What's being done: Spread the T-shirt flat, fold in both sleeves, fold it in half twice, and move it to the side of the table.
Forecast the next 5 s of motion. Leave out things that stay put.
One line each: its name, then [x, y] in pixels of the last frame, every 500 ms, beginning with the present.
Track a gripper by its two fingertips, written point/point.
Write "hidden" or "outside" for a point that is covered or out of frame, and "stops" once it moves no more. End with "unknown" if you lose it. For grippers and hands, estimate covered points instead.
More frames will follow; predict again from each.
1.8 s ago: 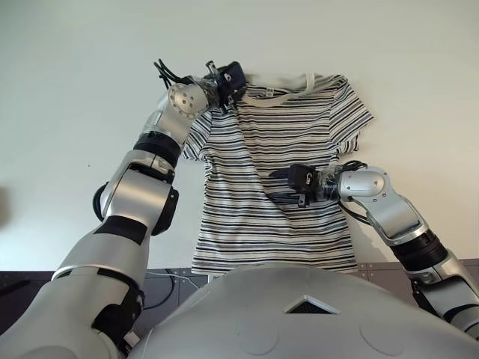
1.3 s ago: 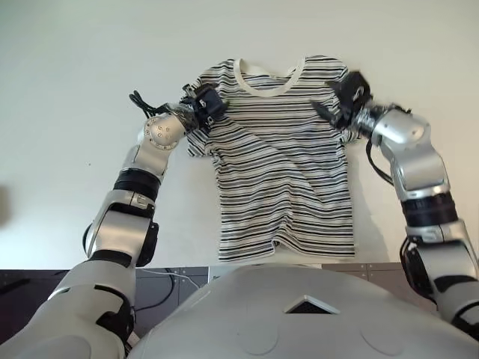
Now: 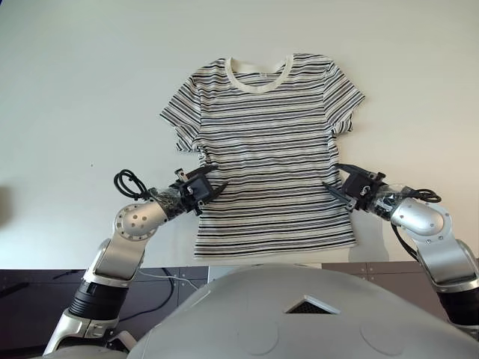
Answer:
black-and-white striped T-shirt: [269, 150] [272, 153] [272, 153] [272, 153] [272, 153] [274, 153] [277, 154] stops
left gripper: [219, 166]/[228, 182] [213, 144]/[227, 162] [161, 77]/[175, 96] [161, 103]/[164, 117] [174, 97]/[173, 106] [193, 85]/[192, 93] [222, 83]/[223, 97] [223, 60]/[229, 79] [216, 27]/[227, 47] [218, 25]/[229, 45] [220, 32]/[231, 51]
right gripper: [335, 165]/[322, 182] [347, 166]/[335, 184] [355, 41]/[329, 60] [340, 24]/[314, 42] [337, 31]/[312, 48] [337, 37]/[313, 54] [370, 35]/[344, 51] [384, 47]/[365, 64] [369, 73]/[364, 91] [364, 83]/[363, 95] [359, 77]/[360, 85]

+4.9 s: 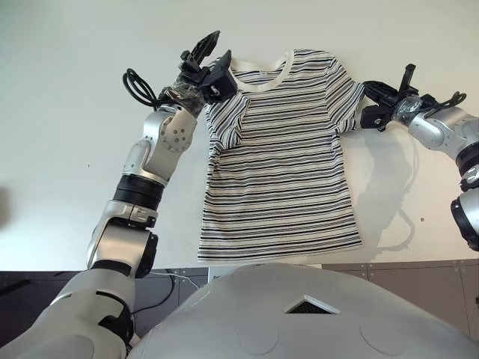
black-and-white striped T-shirt: [278, 154] [278, 154] [275, 157] [275, 159] [275, 159] [275, 159] [273, 159] [275, 138] [277, 112] [274, 107] [272, 108]
left gripper: [220, 31]/[231, 49] [221, 39]/[231, 57] [218, 44]/[228, 62] [200, 143]/[205, 161] [205, 211]/[202, 233] [219, 238]/[213, 256] [221, 249]/[216, 258] [220, 164]/[220, 170] [220, 55]/[224, 60] [211, 69]/[215, 72] [177, 48]/[184, 37]
right gripper: [363, 83]/[364, 91] [344, 52]/[345, 61] [304, 64]/[301, 78] [342, 155]/[338, 178] [351, 206]/[355, 227] [344, 225]/[349, 238] [338, 227]/[343, 235] [343, 152]/[345, 159] [351, 59]/[348, 66] [339, 48]/[335, 54] [333, 29]/[323, 45]

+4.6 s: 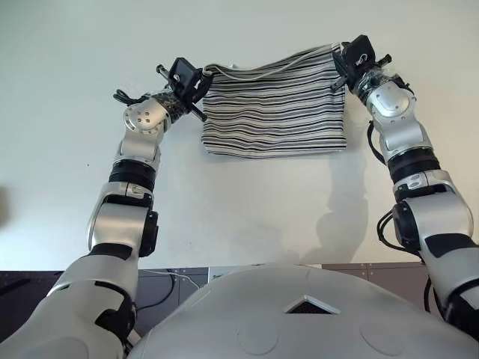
black-and-white striped T-shirt: [274, 107] [271, 108] [276, 110] [292, 120] [272, 138] [270, 140] [268, 143] [266, 144] stops
left gripper: [210, 73]/[213, 76] [168, 42]/[177, 28] [177, 37]/[187, 19] [175, 33]/[187, 19] [171, 27]/[191, 33] [174, 69]/[190, 80] [199, 125]/[207, 144] [221, 172]/[221, 195] [228, 184]/[226, 197] [228, 193]/[226, 199] [227, 189]/[225, 194]
right gripper: [337, 47]/[332, 52] [332, 24]/[321, 43] [337, 76]/[334, 92] [347, 122]/[342, 142] [274, 185]/[270, 203] [315, 165]/[311, 184] [319, 167]/[318, 189] [320, 167]/[322, 192] [311, 167]/[316, 188] [308, 183]/[314, 190] [306, 181]/[312, 187]

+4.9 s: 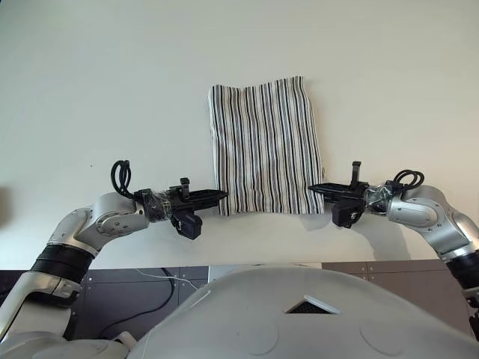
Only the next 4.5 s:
black-and-white striped T-shirt: [266, 148] [264, 143] [261, 138] [256, 134] [248, 130] [296, 120] [382, 105] [434, 96] stops
left gripper: [228, 194]/[226, 199] [221, 169]/[221, 174] [214, 144]/[216, 149] [205, 125]/[209, 130] [192, 115]/[201, 118] [177, 94]/[185, 93] [162, 66]/[163, 59] [153, 49]/[150, 39] outside outside
right gripper: [308, 188]/[314, 194] [302, 155]/[305, 161] [296, 123]/[295, 128] [281, 109]/[276, 115] [252, 122]/[244, 133] [298, 118]/[286, 127] [394, 102]/[380, 104] [452, 92]/[436, 90] outside outside

